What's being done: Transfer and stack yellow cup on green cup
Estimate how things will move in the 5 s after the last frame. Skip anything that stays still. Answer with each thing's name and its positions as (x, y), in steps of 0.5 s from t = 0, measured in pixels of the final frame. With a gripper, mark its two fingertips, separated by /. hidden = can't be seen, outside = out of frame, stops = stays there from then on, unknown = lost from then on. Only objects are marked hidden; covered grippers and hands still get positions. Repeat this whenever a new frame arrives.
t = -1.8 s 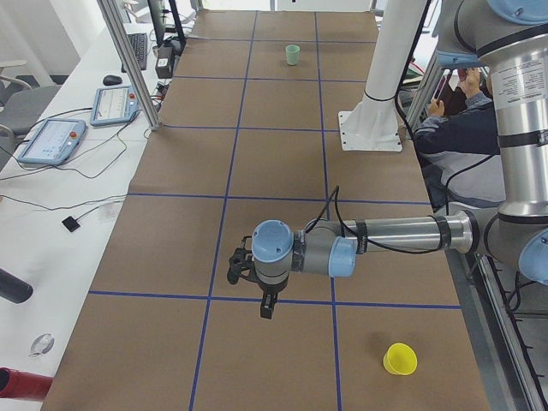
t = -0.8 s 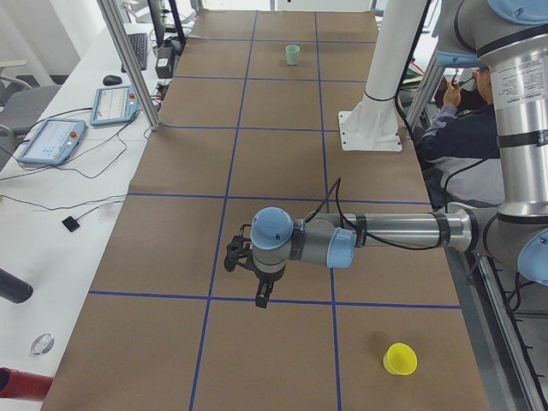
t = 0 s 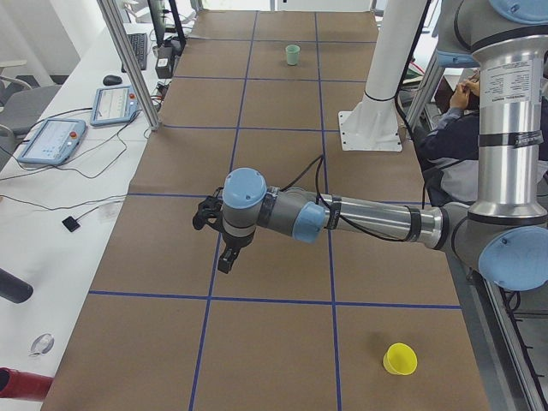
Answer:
robot's left gripper: (226, 265)/(241, 239) (220, 260)/(237, 235) (223, 264)/(232, 236) (212, 274)/(209, 246) (222, 291)/(205, 272) (264, 309)/(235, 304) (315, 307)/(284, 318) (347, 312)/(322, 333) (359, 314)/(340, 339) (370, 326)/(355, 353) (386, 332)/(373, 361)

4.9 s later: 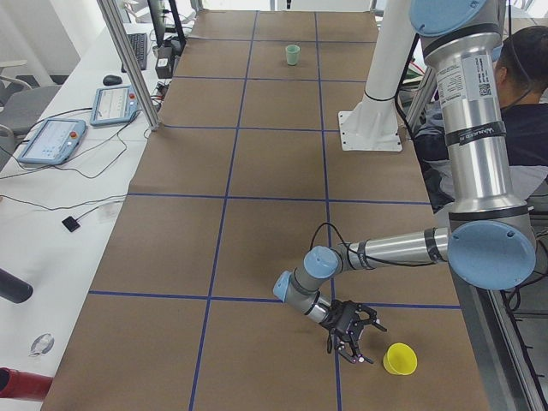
yellow cup: (400, 359) (400, 359) (400, 359) (401, 360) (402, 360) (407, 365) (414, 374) (421, 383) (408, 397) (376, 409) (321, 409)
robot's left gripper: (385, 332)/(372, 361) (390, 335)/(379, 365) (396, 345)/(387, 376) (399, 344)/(391, 375) (401, 344)/(394, 374) (405, 349)/(399, 373) (409, 353)/(403, 377) (425, 367)/(414, 391) (428, 400)/outside outside outside

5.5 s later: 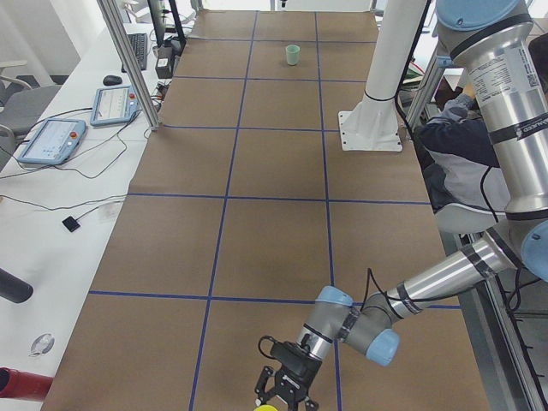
yellow cup: (265, 409) (199, 319) (191, 240) (217, 170) (243, 100) (264, 81) (268, 80) stops
robot's left gripper: outside/(229, 394) (187, 328)/(184, 306) (176, 230)/(184, 212) (197, 152)/(211, 140) (236, 108)/(251, 101) (262, 84)/(277, 82) (262, 87)/(277, 87) stops
robot's right gripper: (283, 7)/(281, 1) (281, 7)/(279, 0) (279, 5)/outside (274, 2)/outside (269, 0)/outside (259, 8)/(253, 8) (252, 22)/(249, 23) (260, 46)/(261, 46) (270, 64)/(272, 61) (270, 73)/(272, 68) (269, 77)/(271, 71)

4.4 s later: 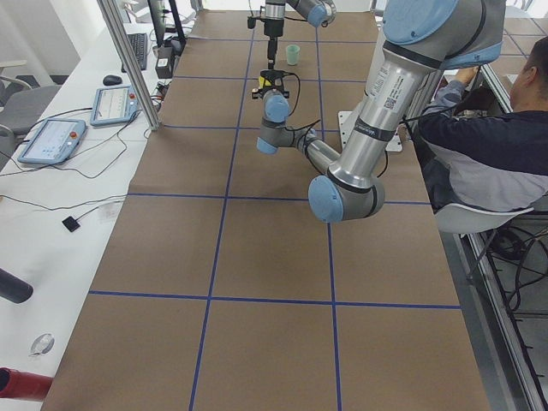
yellow cup: (267, 84) (267, 84) (268, 84) (268, 84) (269, 84) (269, 84) (269, 84) (267, 83) (263, 80) (258, 75) (250, 62)
robot's left gripper: (261, 90)/(276, 90) (261, 89)/(277, 90) (262, 89)/(277, 89) (262, 89)/(277, 89) (262, 90)/(278, 90) (263, 90)/(278, 90) (263, 90)/(278, 90) (262, 89)/(279, 90) (260, 90)/(281, 90) (258, 91)/(279, 91) (240, 110)/(260, 108)
robot's right gripper: (271, 71)/(272, 66) (269, 77)/(271, 70) (269, 81)/(270, 74) (270, 83)/(269, 78) (269, 83)/(269, 79) (269, 83)/(269, 79) (269, 81)/(269, 81) (268, 81)/(268, 81) (266, 78)/(266, 78) (259, 69)/(259, 69) (251, 53)/(251, 52)

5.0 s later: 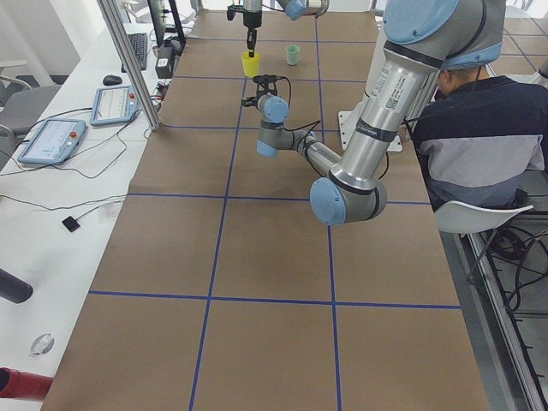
yellow cup: (250, 63) (246, 50) (243, 37) (256, 30) (270, 27) (285, 29) (288, 35) (290, 39) (292, 41) (292, 45) (293, 50)
robot's left gripper: (243, 106)/(263, 104) (214, 151)/(234, 145) (194, 201)/(212, 186) (196, 254)/(214, 233) (214, 289)/(231, 264) (222, 292)/(238, 267) (221, 289)/(237, 264) (221, 288)/(237, 263) (221, 288)/(237, 263) stops
robot's right gripper: (251, 54)/(251, 54) (246, 40)/(246, 39) (244, 32)/(244, 31) (252, 22)/(252, 21) (272, 20)/(271, 20) (285, 24)/(285, 23) (286, 29)/(286, 29) (290, 34)/(290, 34) stops

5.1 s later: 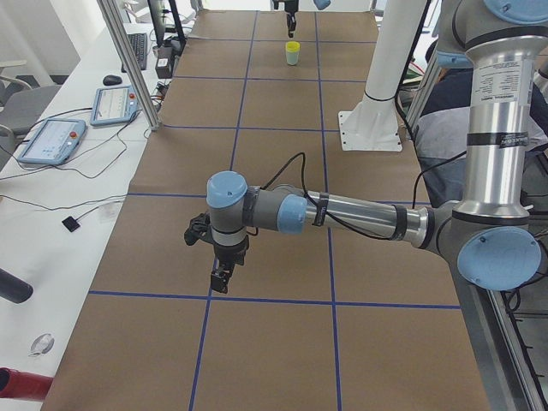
robot's left gripper: (224, 291)/(240, 266) (225, 292)/(241, 266) (227, 293)/(242, 267) (232, 298)/(247, 272) (238, 295)/(251, 269) (258, 298)/(268, 269) (271, 312)/(276, 281) (264, 310)/(267, 279) stops
robot's right gripper: (292, 38)/(291, 37) (291, 39)/(288, 33) (282, 29)/(280, 22) (281, 9)/(279, 1) (290, 7)/outside stops

